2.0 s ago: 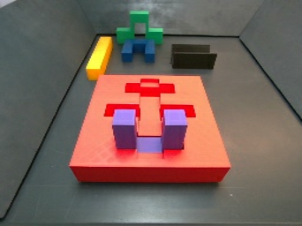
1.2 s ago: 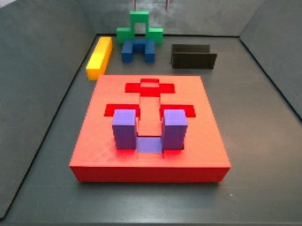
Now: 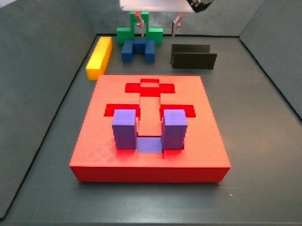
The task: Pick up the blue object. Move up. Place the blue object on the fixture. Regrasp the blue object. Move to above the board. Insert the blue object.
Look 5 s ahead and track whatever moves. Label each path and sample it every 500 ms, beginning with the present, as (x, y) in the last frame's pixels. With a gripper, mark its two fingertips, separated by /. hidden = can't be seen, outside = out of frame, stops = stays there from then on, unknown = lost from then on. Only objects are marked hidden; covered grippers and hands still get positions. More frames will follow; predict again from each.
blue U-shaped block: (138, 50) (138, 50) (138, 50) (138, 50) (138, 49) (137, 49) (138, 49) (136, 47) (136, 42) (136, 37) (144, 29)
gripper: (172, 35)/(144, 35) (167, 49)/(140, 48) (163, 52)/(136, 51) (161, 57)/(135, 55) (161, 57)/(135, 56) (154, 56)/(142, 56) (154, 56)/(142, 56) (153, 56)/(141, 55) (153, 46)/(140, 45) (152, 43)/(139, 42) (162, 31)/(149, 31)

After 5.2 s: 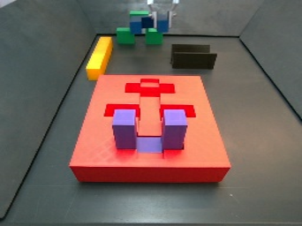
blue U-shaped block: (149, 24) (168, 26) (181, 24) (188, 23) (194, 29) (200, 36) (199, 44) (197, 47) stops
gripper: (169, 25)/(156, 26) (188, 23)/(173, 26) (204, 17)/(189, 20) (210, 17)/(195, 18) (218, 21)/(203, 22) (222, 29)/(207, 30) (222, 40)/(208, 40) (220, 42)/(206, 42) (236, 32)/(203, 30) (241, 33)/(208, 28) (245, 38)/(210, 33)

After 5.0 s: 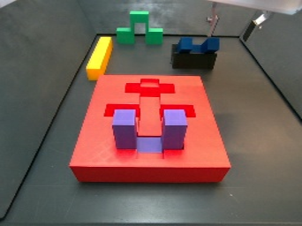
gripper: (245, 38)/(210, 33) (248, 43)/(211, 36) (252, 49)/(214, 41) (245, 48)/(208, 45) (233, 46)/(198, 47) (230, 48)/(193, 48) (233, 45)/(197, 46) (237, 40)/(202, 42) (239, 33)/(206, 34) (239, 35)/(206, 35) (236, 42)/(206, 43)

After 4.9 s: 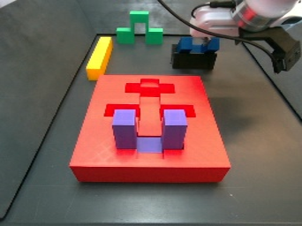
blue U-shaped block: (197, 49) (197, 49) (197, 49) (198, 49) (202, 48) (202, 47) (202, 45) (202, 46) (211, 0) hidden hidden
gripper: (236, 41)/(206, 42) (235, 43)/(205, 43) (232, 45)/(203, 45) (229, 47)/(200, 47) (221, 47)/(208, 47) (222, 46)/(209, 46) (222, 44)/(209, 44) (221, 45)/(208, 45) outside outside outside

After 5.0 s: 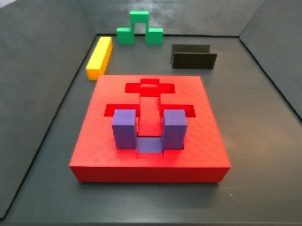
blue U-shaped block: hidden hidden hidden (145, 0) (161, 11) (179, 25) (175, 34) (165, 42) (158, 51) (158, 60) (152, 63)
gripper: outside outside outside outside outside (213, 10)/(188, 10) (216, 19)/(193, 19) (192, 29)/(171, 30) (191, 38)/(169, 41) (189, 52)/(168, 53) (181, 53)/(160, 55)

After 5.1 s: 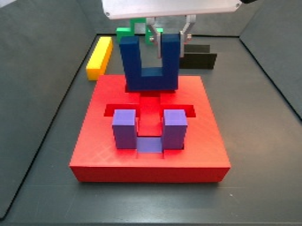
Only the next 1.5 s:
blue U-shaped block: (151, 63) (149, 66) (147, 69) (149, 80)
gripper: (180, 54)/(160, 55) (178, 55)/(158, 56) (175, 59)/(156, 60) (176, 71)/(157, 72)

